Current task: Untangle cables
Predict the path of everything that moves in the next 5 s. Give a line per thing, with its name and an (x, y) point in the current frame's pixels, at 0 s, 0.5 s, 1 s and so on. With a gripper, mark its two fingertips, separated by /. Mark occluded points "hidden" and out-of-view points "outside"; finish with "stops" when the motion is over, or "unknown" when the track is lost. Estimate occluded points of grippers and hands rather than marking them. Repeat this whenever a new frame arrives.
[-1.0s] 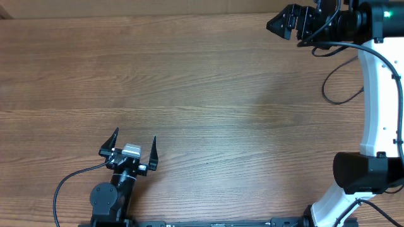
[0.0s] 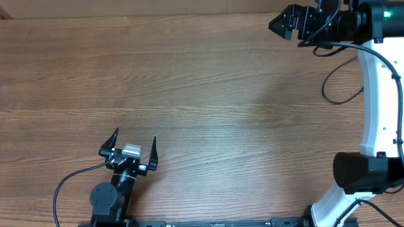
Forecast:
robot's right gripper: (273, 28)/(300, 35) (277, 49)/(306, 55) (289, 64)/(319, 68) (290, 77)/(322, 76) (294, 92)/(328, 88) (291, 101)/(325, 95) (291, 111)/(326, 104) (291, 115)/(326, 110) (290, 124)/(322, 123) (290, 127)/(323, 125) (281, 132)/(315, 123)

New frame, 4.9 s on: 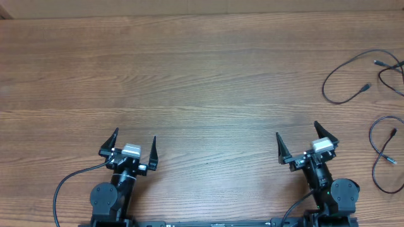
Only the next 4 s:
robot's left gripper: (119, 129)/(154, 137) (119, 129)/(154, 137) (119, 129)/(154, 137) (119, 129)/(154, 137) (111, 132)/(145, 132) (106, 134)/(139, 131) stops
robot's right gripper: (279, 133)/(313, 123) (287, 129)/(320, 124) stops

